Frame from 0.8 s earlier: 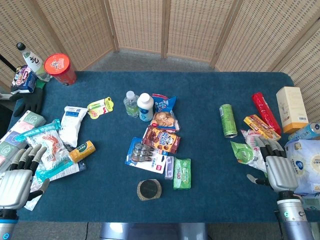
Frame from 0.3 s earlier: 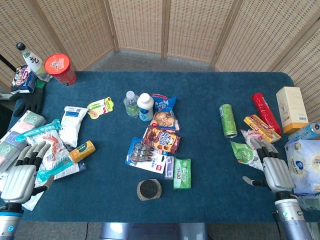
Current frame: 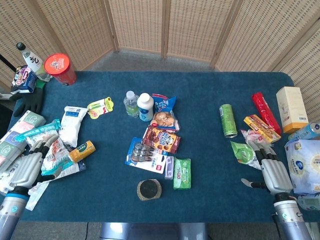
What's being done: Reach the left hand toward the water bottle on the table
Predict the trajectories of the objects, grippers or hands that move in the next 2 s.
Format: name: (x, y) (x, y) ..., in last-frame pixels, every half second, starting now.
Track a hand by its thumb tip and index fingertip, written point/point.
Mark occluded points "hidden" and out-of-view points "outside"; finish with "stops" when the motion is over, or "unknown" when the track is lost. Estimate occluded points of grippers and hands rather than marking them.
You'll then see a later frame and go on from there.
left robot hand: (61, 168)/(56, 136) (81, 141)/(77, 114) (105, 123)/(99, 99) (122, 113)/(117, 91) (132, 109)/(129, 90)
right robot hand: (242, 179)/(249, 141) (245, 182)/(253, 144) (251, 183)/(262, 144) (258, 184)/(273, 144) (264, 186)/(282, 147)

